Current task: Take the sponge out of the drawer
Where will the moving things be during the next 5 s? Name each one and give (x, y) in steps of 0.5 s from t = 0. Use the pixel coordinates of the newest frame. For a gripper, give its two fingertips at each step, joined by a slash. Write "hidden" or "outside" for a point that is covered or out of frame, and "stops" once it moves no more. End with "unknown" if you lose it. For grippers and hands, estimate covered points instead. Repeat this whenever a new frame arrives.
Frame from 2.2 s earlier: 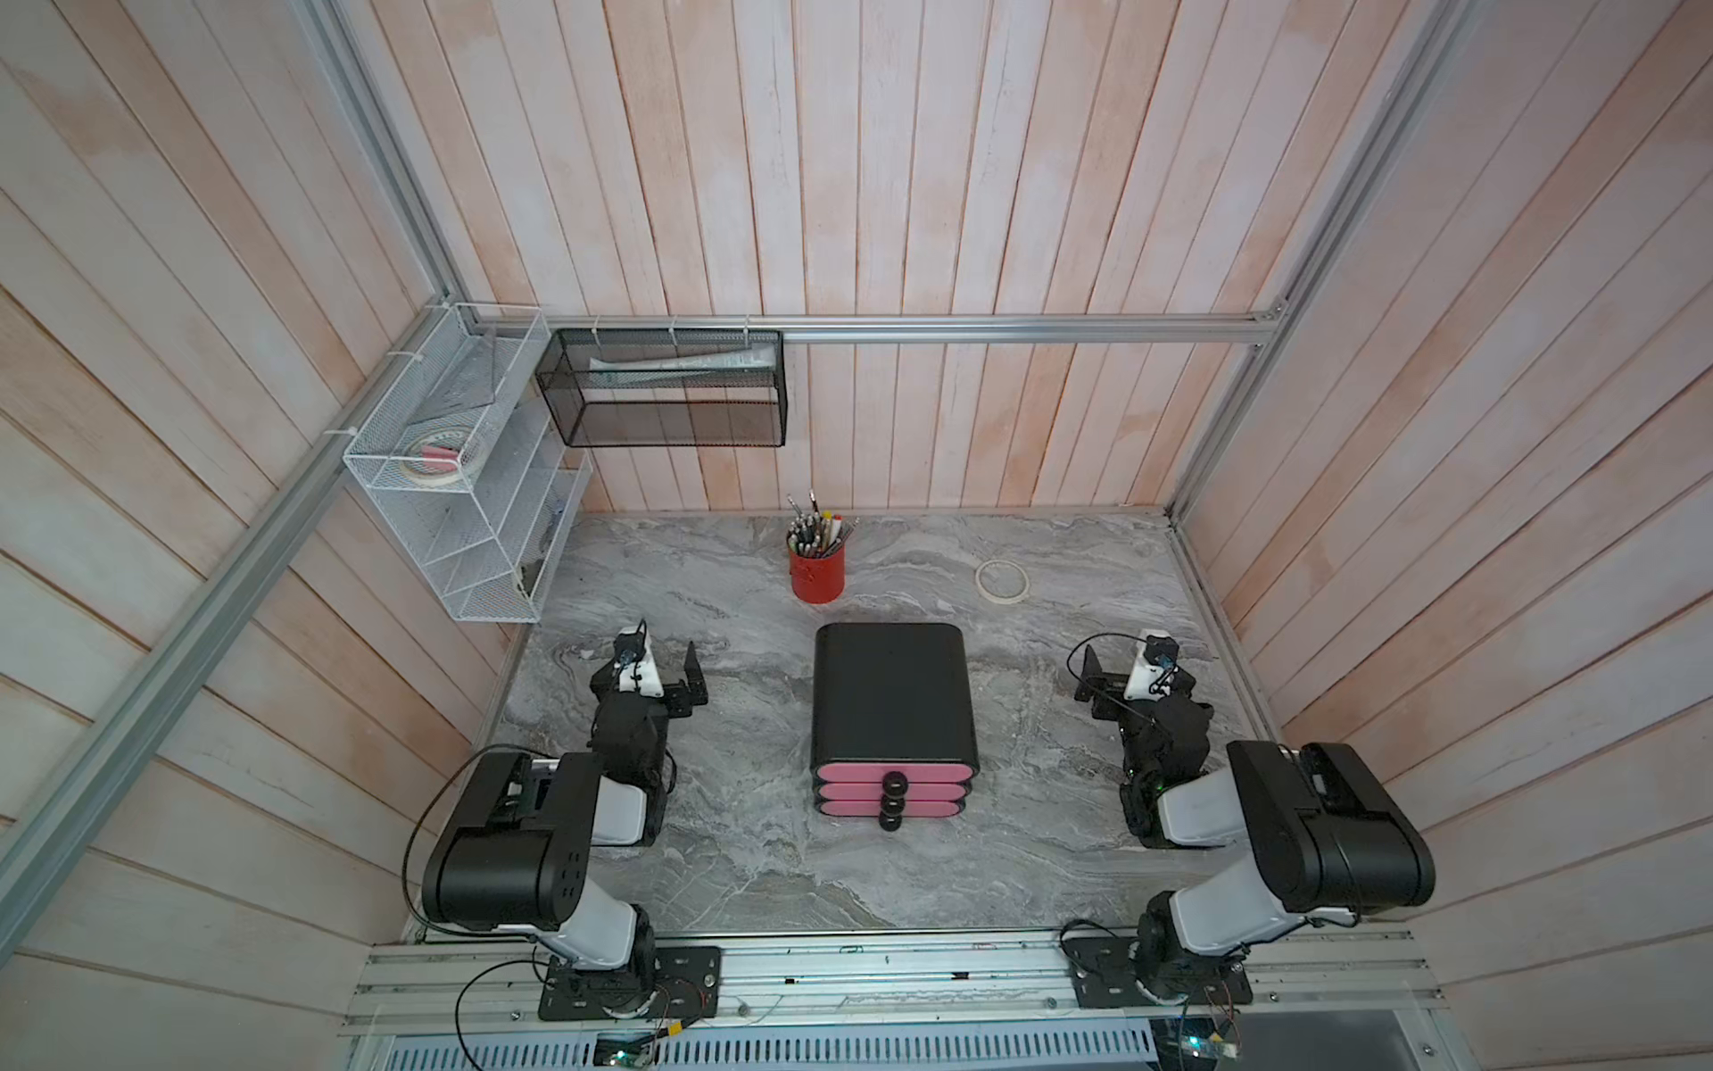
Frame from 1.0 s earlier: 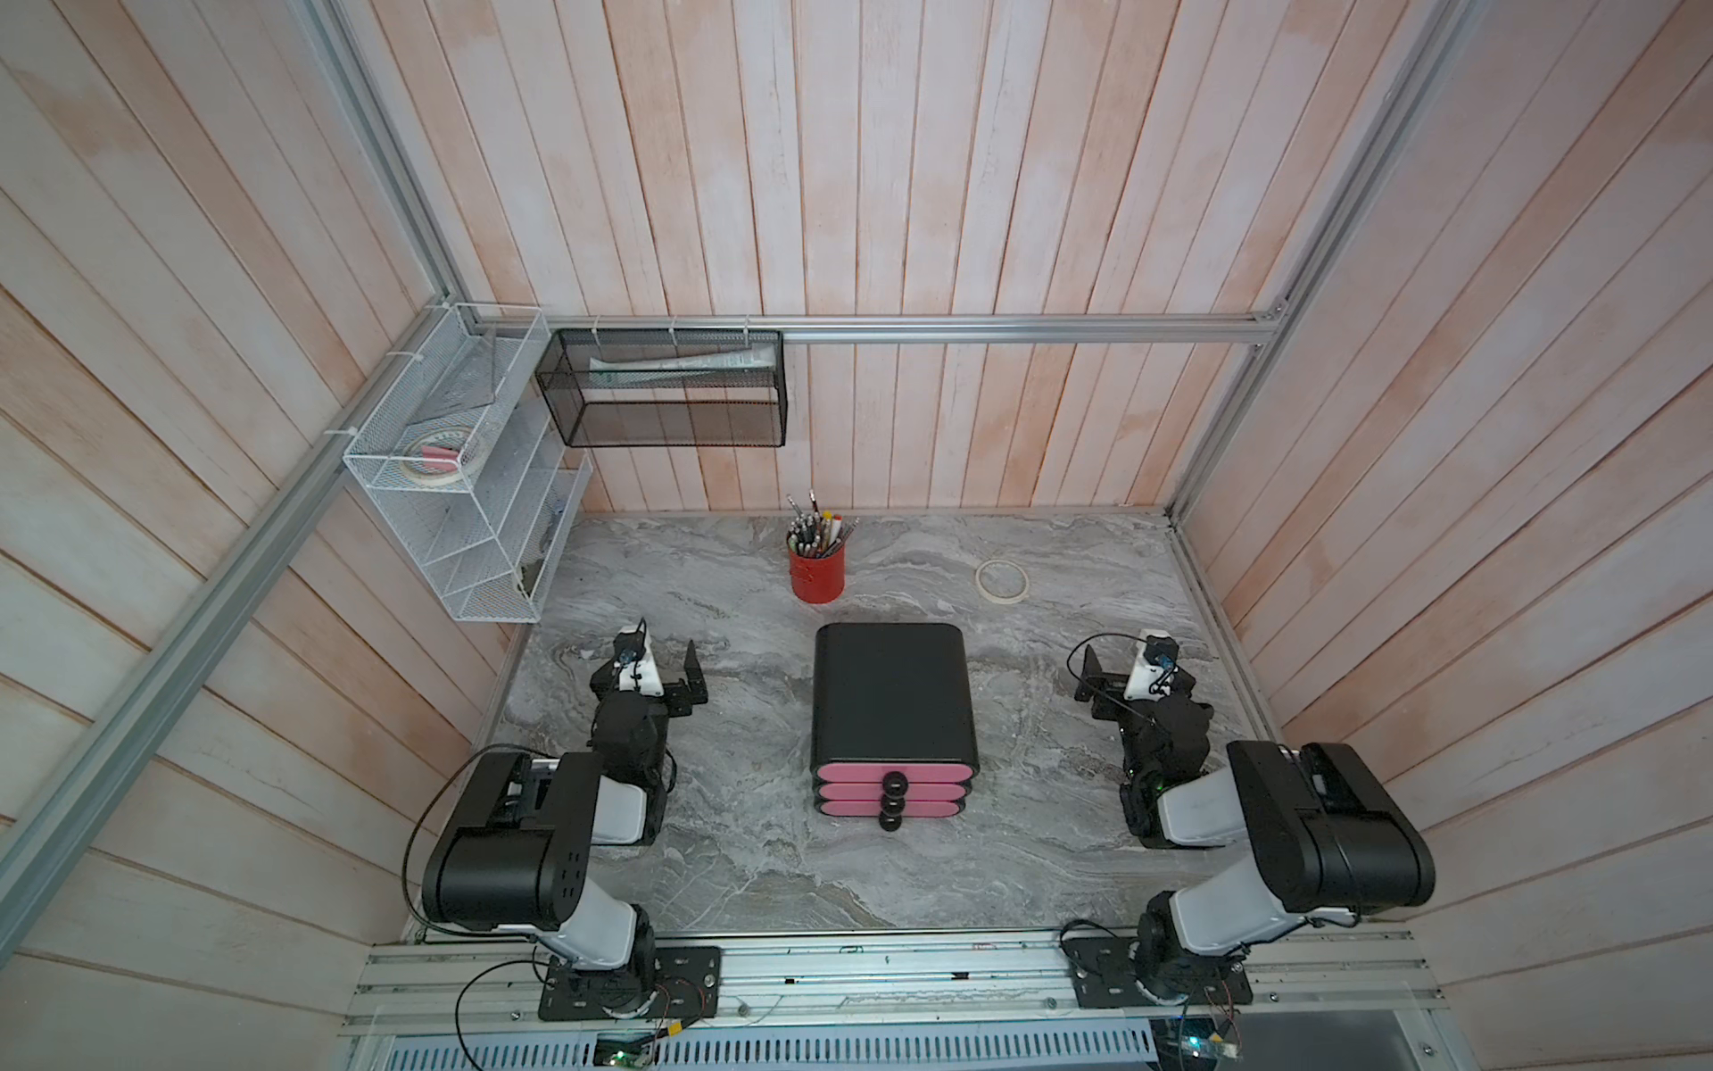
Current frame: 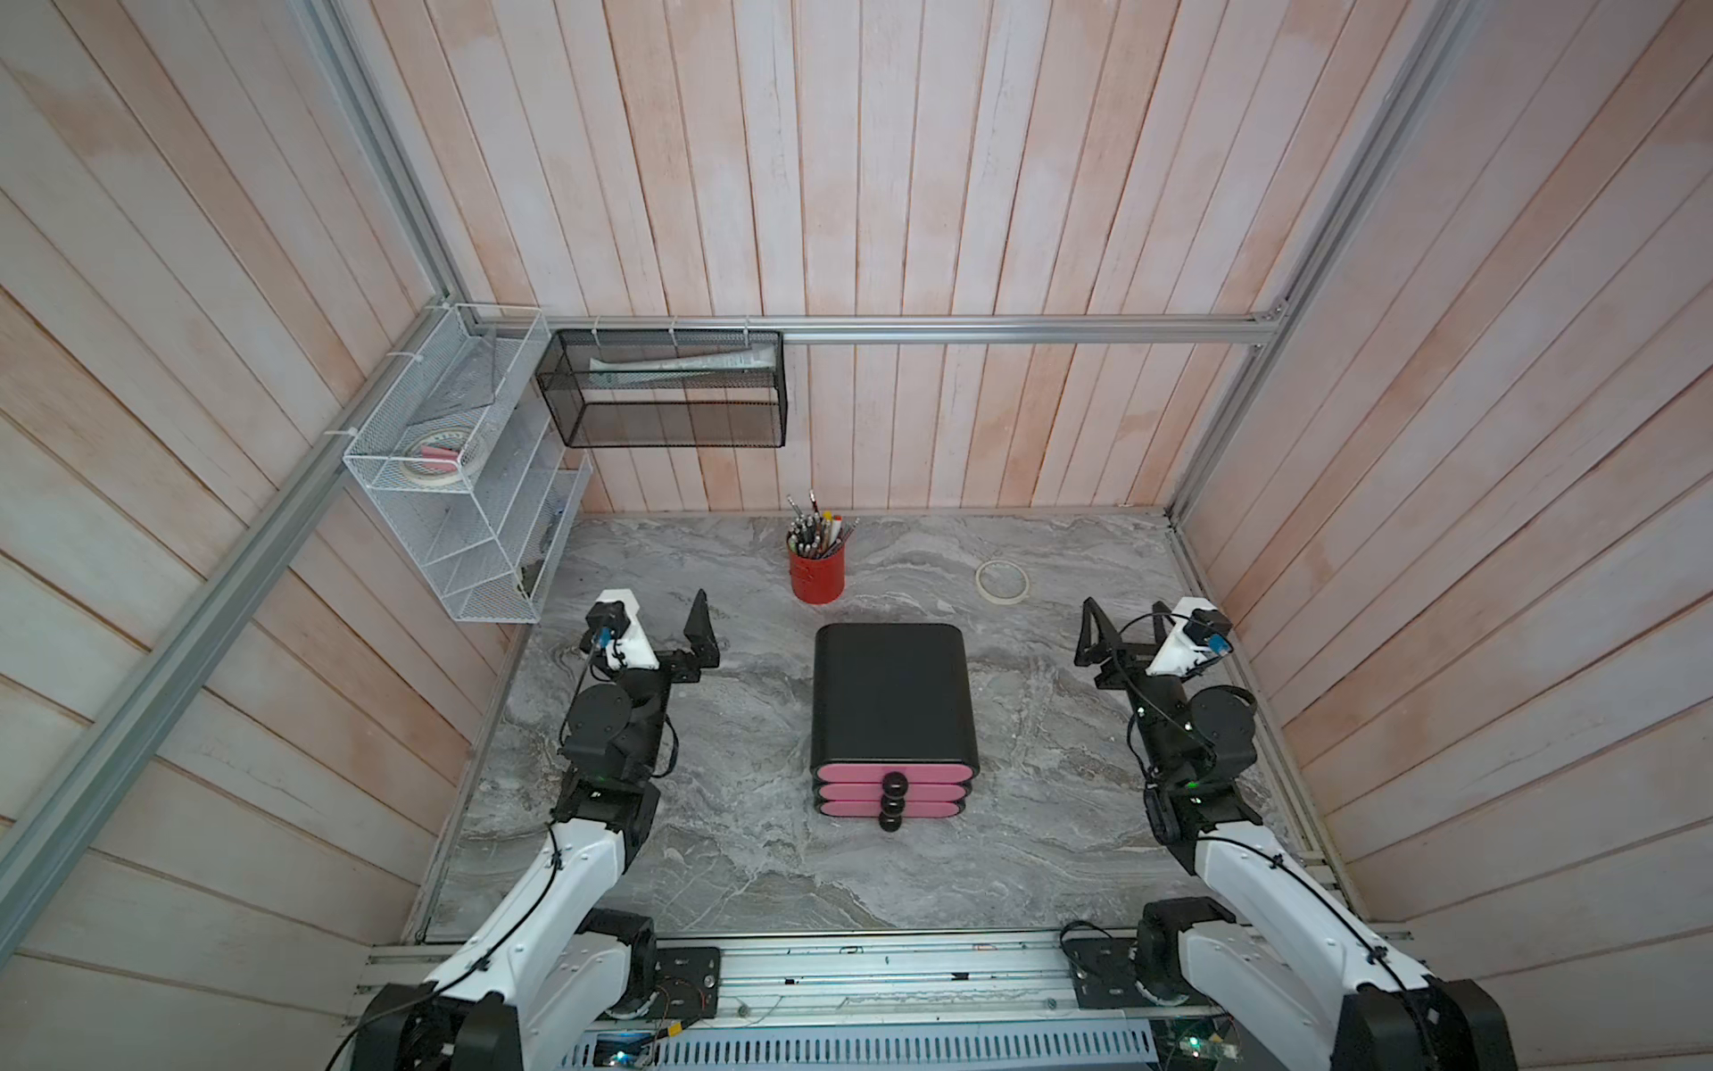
robot's left gripper: (629, 597)/(702, 594) (756, 638)/(797, 634) (795, 651)/(821, 667) (780, 637)/(826, 636) (774, 649)/(818, 642) (771, 648)/(816, 648) (778, 666)/(818, 669) (812, 685)/(848, 693) (797, 694)/(835, 700) (809, 718)/(848, 727) (768, 688)/(827, 701)
robot's right gripper: (1090, 600)/(1154, 605) (967, 652)/(1009, 646) (959, 660)/(991, 648) (945, 654)/(990, 649) (967, 648)/(1014, 641) (959, 659)/(997, 654) (948, 686)/(982, 677) (937, 684)/(966, 672) (900, 638)/(927, 626) (859, 612)/(879, 593) (955, 626)/(990, 612)

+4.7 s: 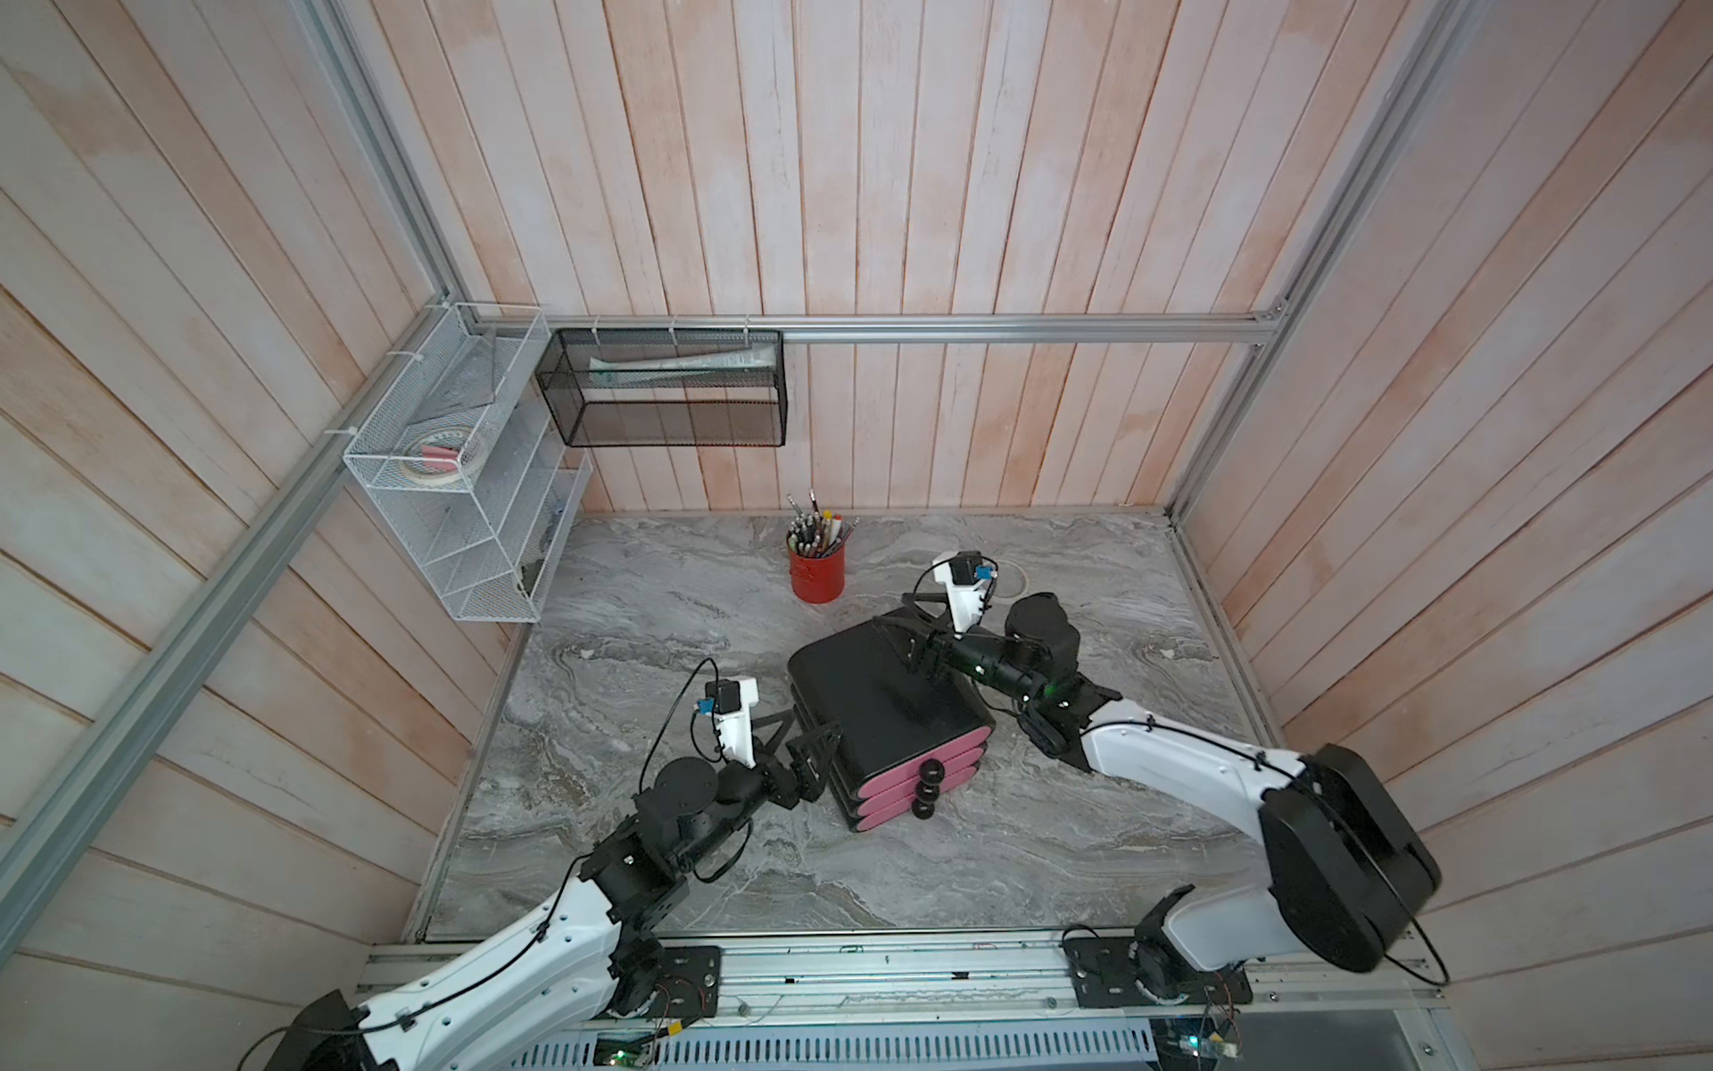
black drawer cabinet: (889, 715) (889, 715) (889, 715) (875, 702) (846, 677) (840, 662) (838, 654) (842, 645) stops
pink drawer with black knob: (891, 702) (891, 702) (891, 702) (881, 688) (851, 659) (847, 644) (844, 635) (847, 627) stops
robot's left gripper: (793, 714)/(840, 726) (746, 643)/(809, 651) (775, 627)/(824, 636) (783, 630)/(827, 644) (775, 638)/(818, 646) (773, 633)/(813, 636) (769, 635)/(808, 636) (777, 644)/(814, 646) (779, 624)/(818, 624) (739, 607)/(782, 609) (733, 638)/(775, 642)
robot's right gripper: (874, 620)/(901, 599) (977, 682)/(1013, 674) (984, 746)/(1016, 746) (951, 738)/(989, 738) (929, 665)/(967, 664) (921, 637)/(955, 636) (915, 611)/(946, 611) (908, 587)/(934, 588) (918, 603)/(942, 605) (940, 600)/(967, 598) (959, 618)/(976, 618)

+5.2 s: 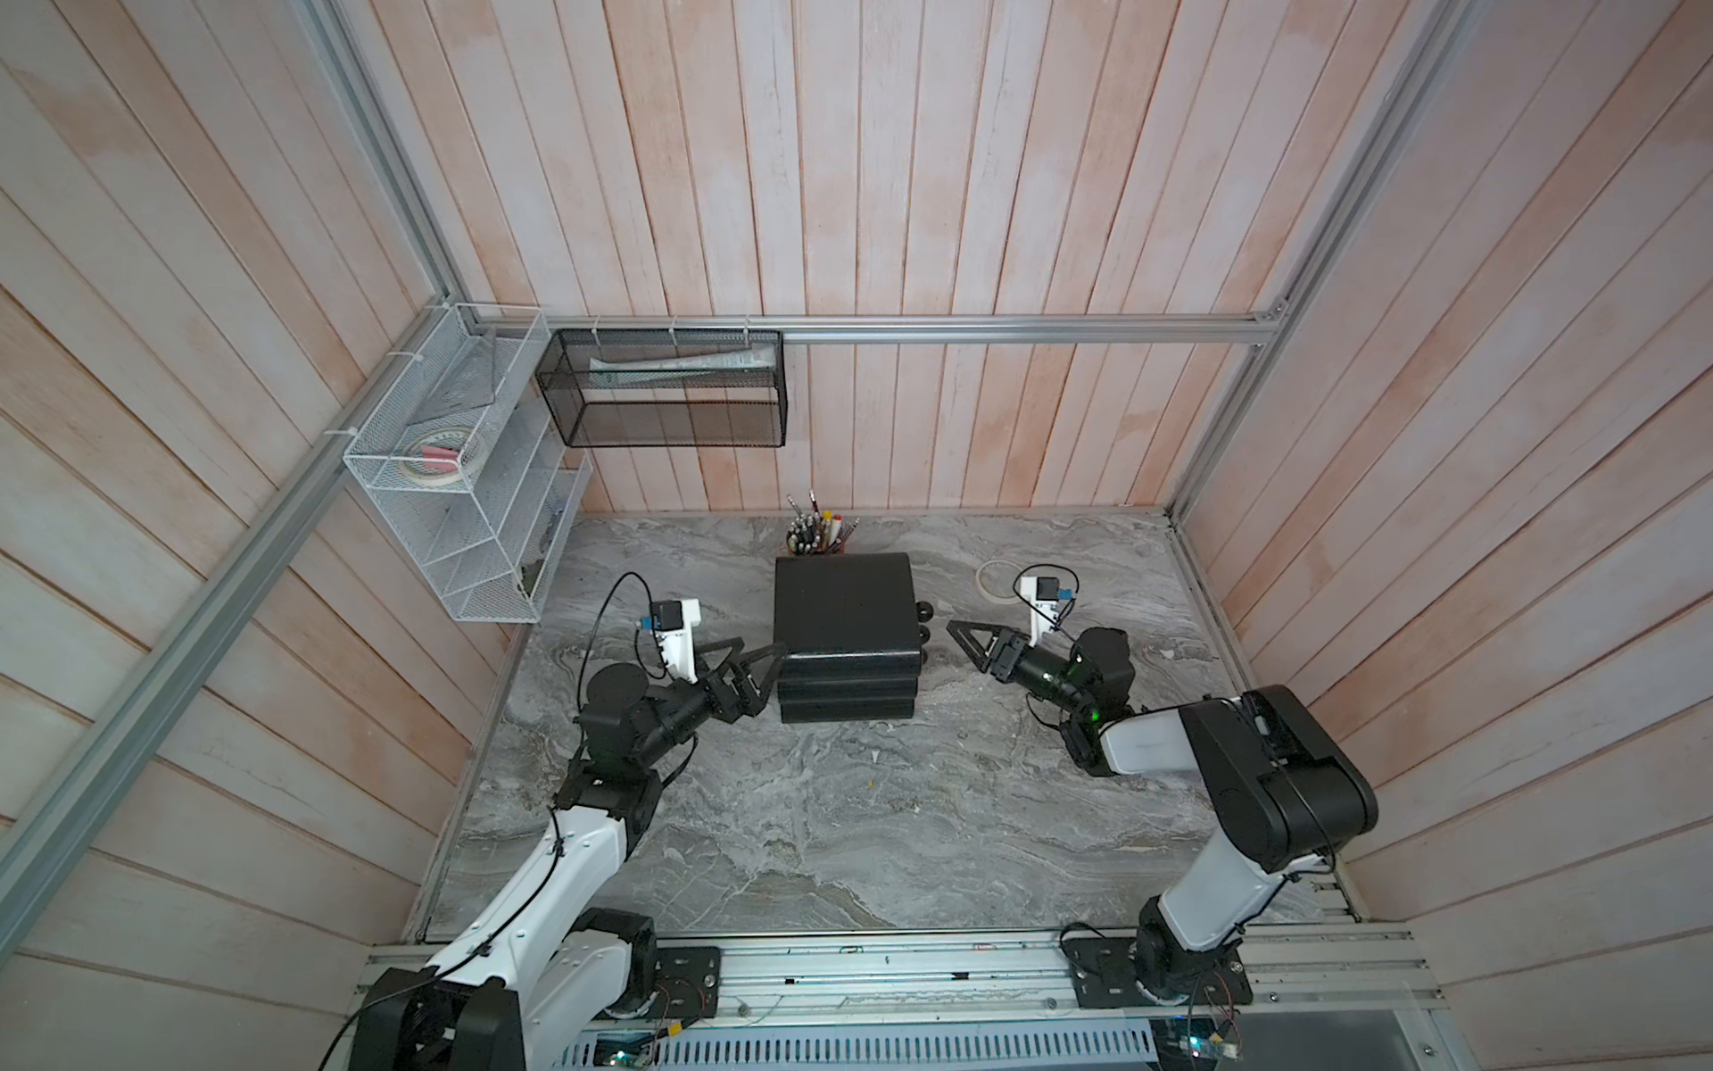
pink drawer with black knob: (851, 616) (851, 616) (851, 616) (851, 616) (859, 616) (899, 616) (926, 616) stops
robot's left gripper: (743, 641)/(784, 648) (795, 589)/(838, 601) (824, 586)/(866, 598) stops
robot's right gripper: (949, 625)/(960, 627) (939, 609)/(945, 612) (924, 607)/(929, 609) (917, 609)/(920, 610) (926, 612)/(929, 613) (968, 615)/(971, 617) (990, 616)/(994, 618) (989, 613)/(996, 618) (995, 540)/(1020, 539) (952, 597)/(979, 596) (960, 583)/(990, 582)

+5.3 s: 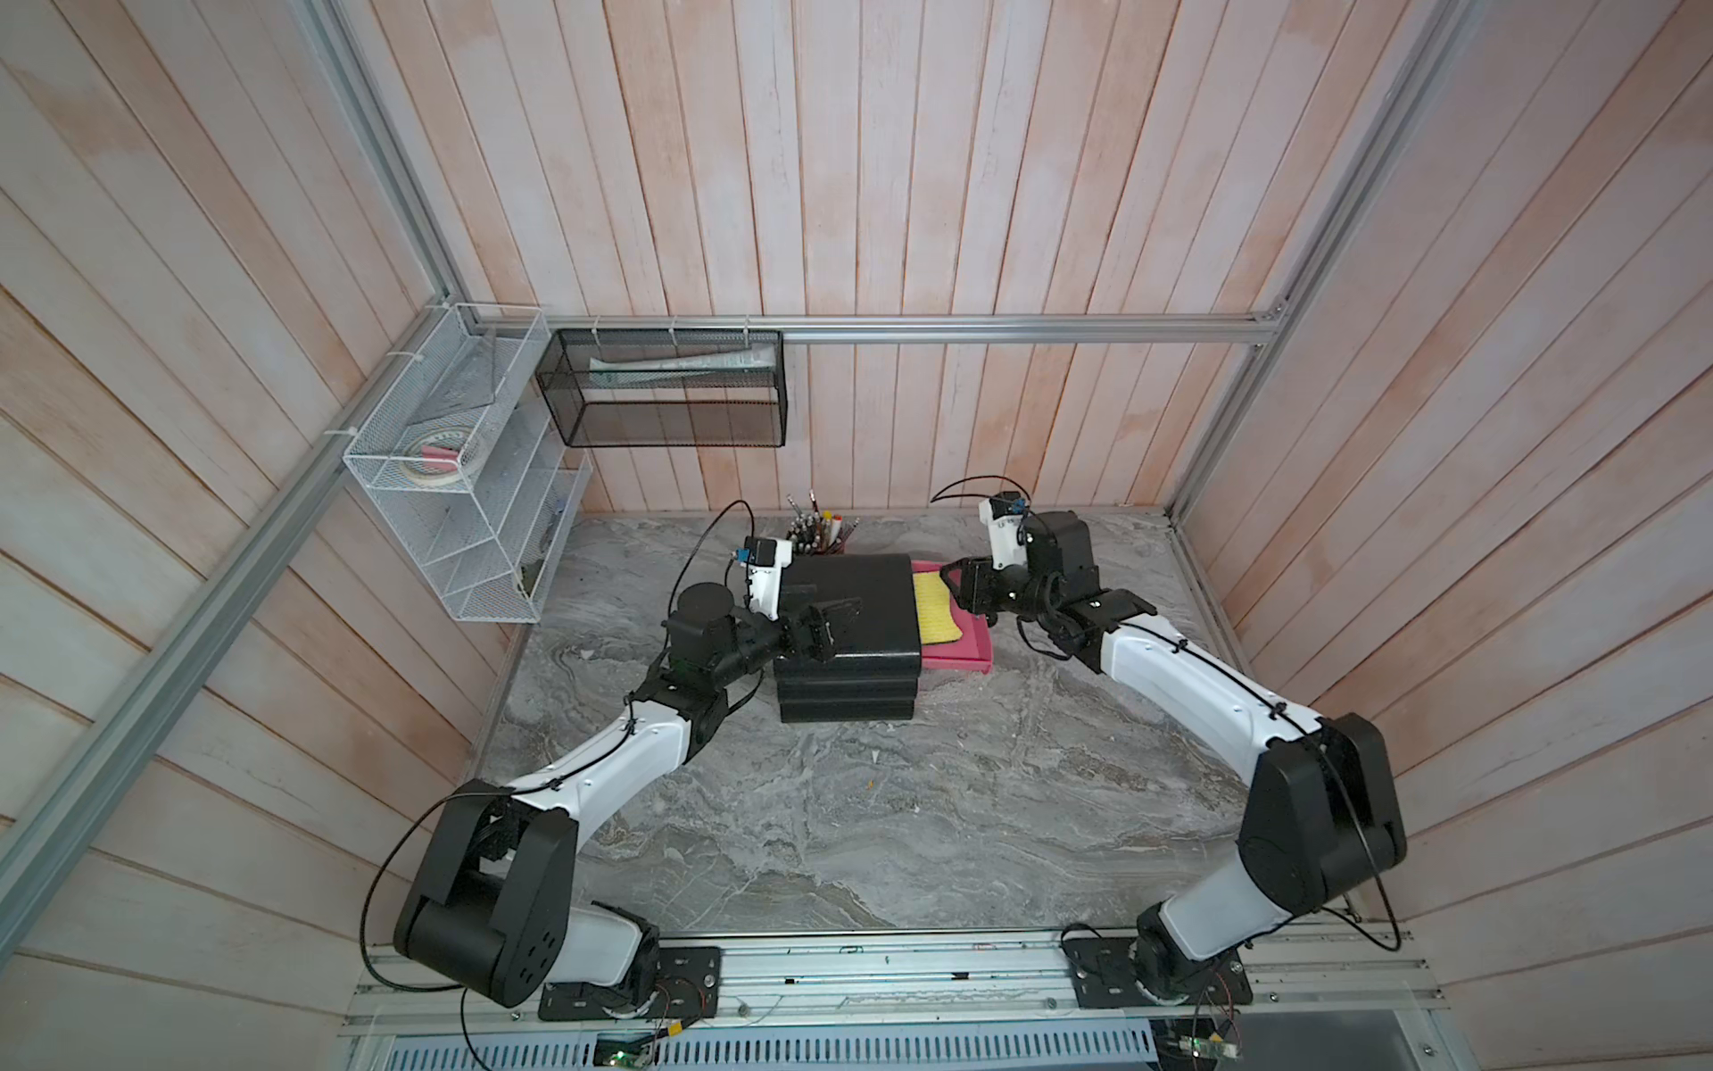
wavy bright yellow sponge: (934, 608) (939, 608) (942, 610) (946, 603) (958, 565) (902, 538) (900, 546) (892, 547) (884, 548) (878, 552) (907, 656)
robot's left gripper: (817, 590)/(860, 604) (818, 591)/(860, 606) (818, 590)/(860, 606) (818, 591)/(860, 607) (813, 582)/(856, 601) (848, 586)/(893, 614) (850, 572)/(894, 595) (856, 570)/(888, 584) (863, 571)/(881, 579) (871, 578)/(873, 579) (891, 675)/(892, 676)
robot's right gripper: (941, 572)/(968, 569) (927, 588)/(953, 587) (922, 589)/(949, 588) (942, 583)/(943, 583) (984, 539)/(985, 539) (917, 517)/(917, 518) (923, 537)/(923, 538) (910, 541)/(910, 542) (902, 543)/(902, 544) (918, 544)/(915, 557) (1029, 517)/(1051, 524)

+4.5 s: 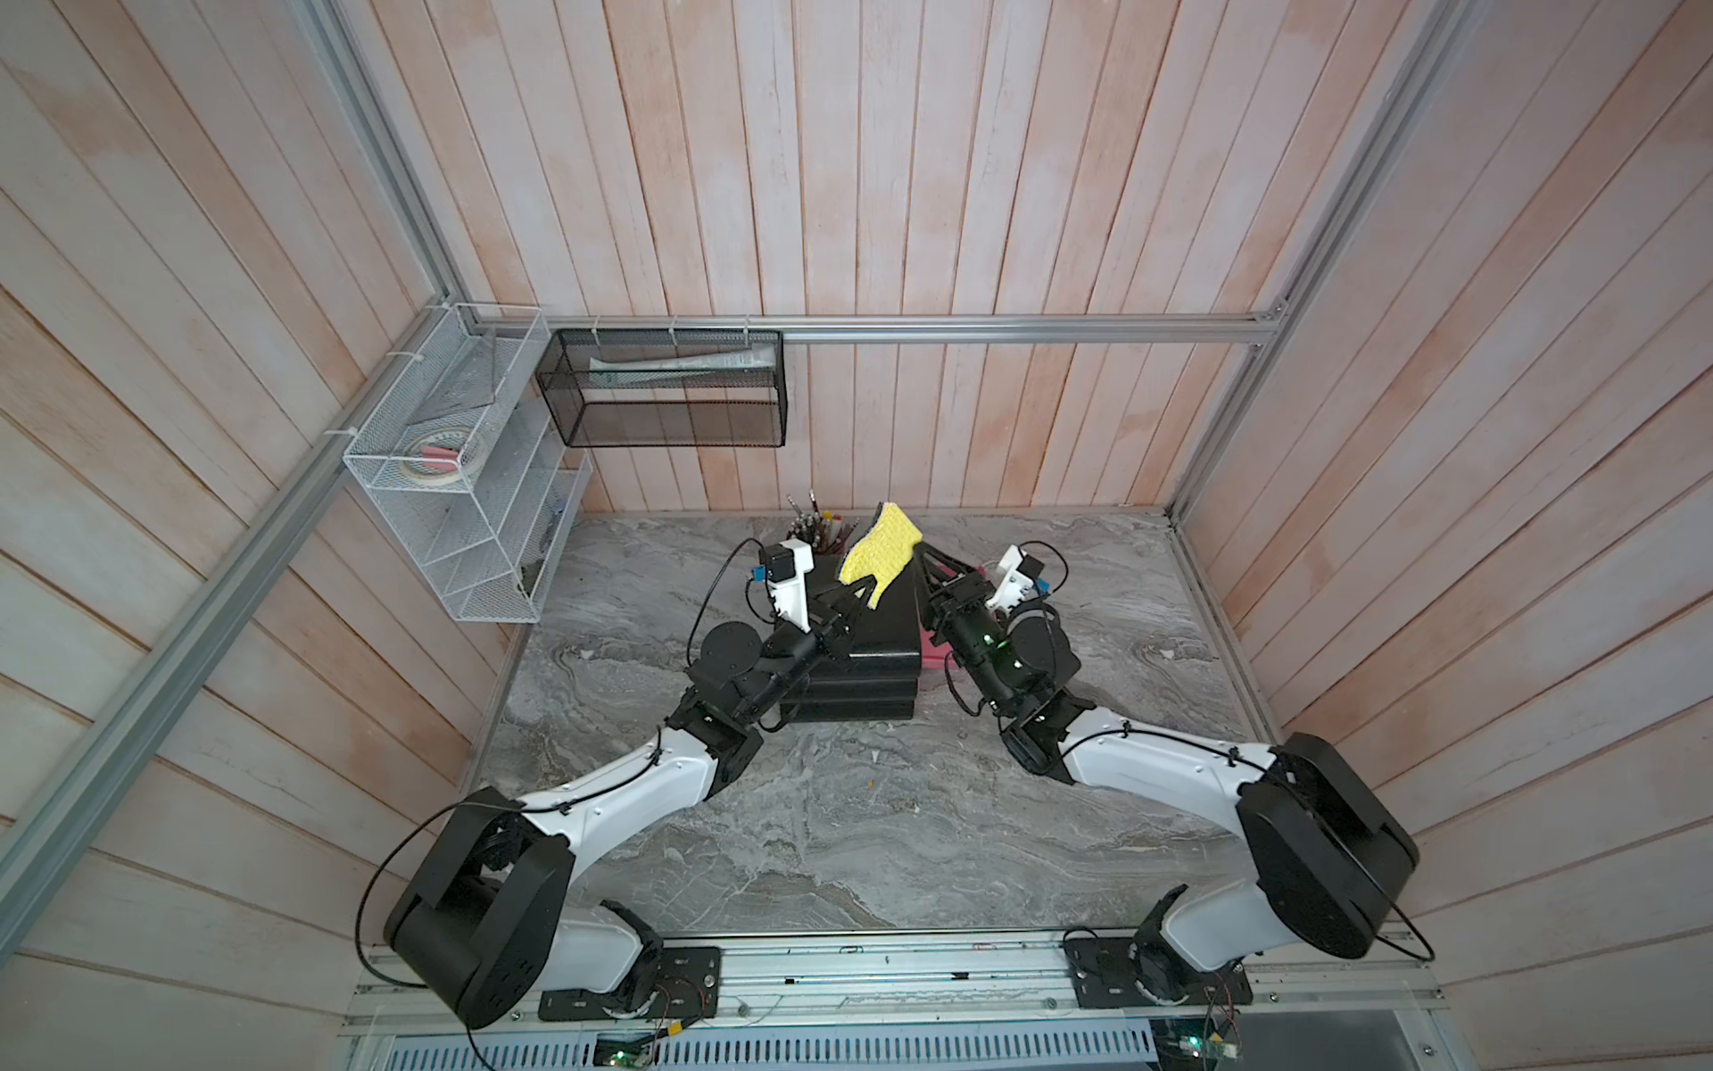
wavy bright yellow sponge: (878, 552) (907, 656) (947, 798) (959, 781) (968, 764) stops
rectangular pale yellow sponge: hidden hidden hidden hidden hidden (902, 621) (919, 623) (943, 625) (967, 626) stops
robot's left gripper: (871, 578)/(873, 579) (891, 675)/(892, 676) (931, 808)/(932, 809) (947, 795)/(948, 795) (946, 772)/(949, 773) (930, 764)/(944, 770) (916, 755)/(940, 767) (911, 739)/(944, 755) (895, 713)/(931, 733) (840, 698)/(879, 715) (833, 696)/(872, 712)
robot's right gripper: (918, 544)/(915, 557) (1029, 517)/(1051, 524) (1016, 569)/(1048, 573) (1020, 583)/(1053, 588) (1027, 586)/(1060, 593) (1034, 586)/(1066, 594) (1035, 584)/(1067, 592) (1031, 585)/(1064, 594) (1001, 555)/(1045, 561) (949, 597)/(982, 595) (937, 613)/(963, 609)

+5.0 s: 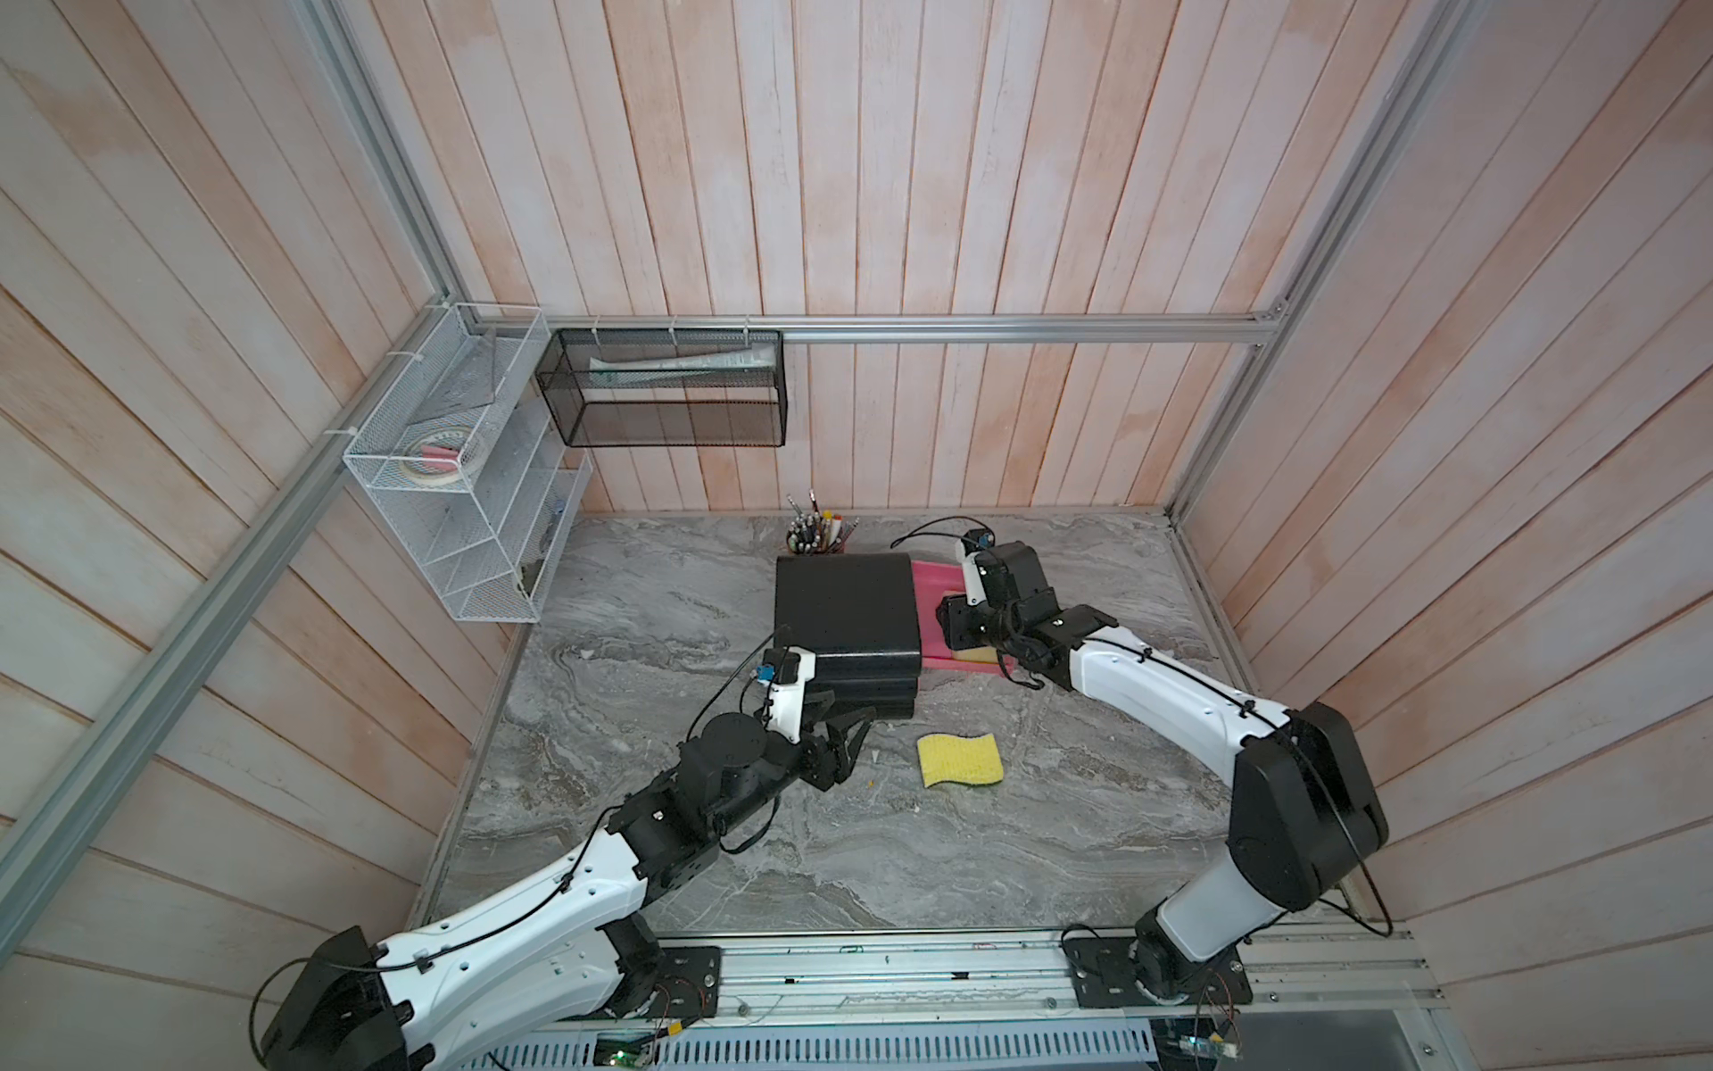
rectangular pale yellow sponge: (974, 627) (964, 624) (966, 603) (964, 551) (937, 564) (930, 583) (931, 589) (935, 593) (939, 594) (937, 597) (909, 595)
robot's left gripper: (833, 696)/(872, 712) (831, 694)/(870, 711) (831, 695)/(870, 712) (853, 680)/(891, 702) (885, 640)/(929, 671) (895, 617)/(942, 645) (903, 613)/(946, 637) (912, 615)/(946, 634) (916, 617)/(945, 634) (934, 630)/(937, 631) (897, 618)/(899, 619)
robot's right gripper: (937, 613)/(963, 609) (944, 610)/(948, 610) (949, 605)/(950, 605) (976, 517)/(977, 517) (942, 548)/(943, 548) (940, 567)/(941, 567) (942, 569)/(943, 570) (947, 576)/(947, 576) (953, 577)/(953, 578) (952, 578)/(953, 579) (1002, 555)/(1008, 567)

